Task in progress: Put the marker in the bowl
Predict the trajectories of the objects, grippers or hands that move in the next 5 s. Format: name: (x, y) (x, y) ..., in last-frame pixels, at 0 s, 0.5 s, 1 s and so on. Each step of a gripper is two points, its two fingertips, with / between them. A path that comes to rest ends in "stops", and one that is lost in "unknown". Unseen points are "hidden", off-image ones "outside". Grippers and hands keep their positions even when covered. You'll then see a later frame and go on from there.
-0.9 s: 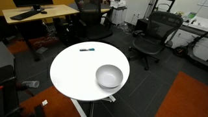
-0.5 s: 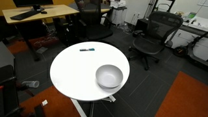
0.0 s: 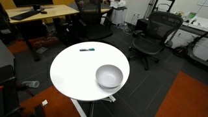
gripper: (13, 39)/(12, 32) (41, 35)/(36, 29) (54, 33)/(52, 26) (65, 34)/(64, 28) (72, 37)/(72, 31) (79, 41)/(79, 35) (84, 43)/(83, 37) (87, 45)/(86, 40) (89, 47)/(88, 42) (90, 49)/(88, 44) (90, 51)/(88, 46)

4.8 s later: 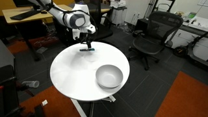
teal and black marker: (87, 50) (87, 50) (87, 50) (88, 49) (90, 46) (92, 43) (96, 44) (102, 50) (107, 57) (107, 65) (107, 74)
gripper: (90, 50)/(88, 45) (89, 52)/(88, 47) (89, 51)/(88, 49) (89, 50)/(89, 49) (91, 48)/(90, 47) (93, 45)/(93, 44) (98, 45)/(98, 44) (105, 50)/(104, 49) (110, 60)/(109, 58) (109, 67)/(108, 65) (109, 70)/(108, 68)

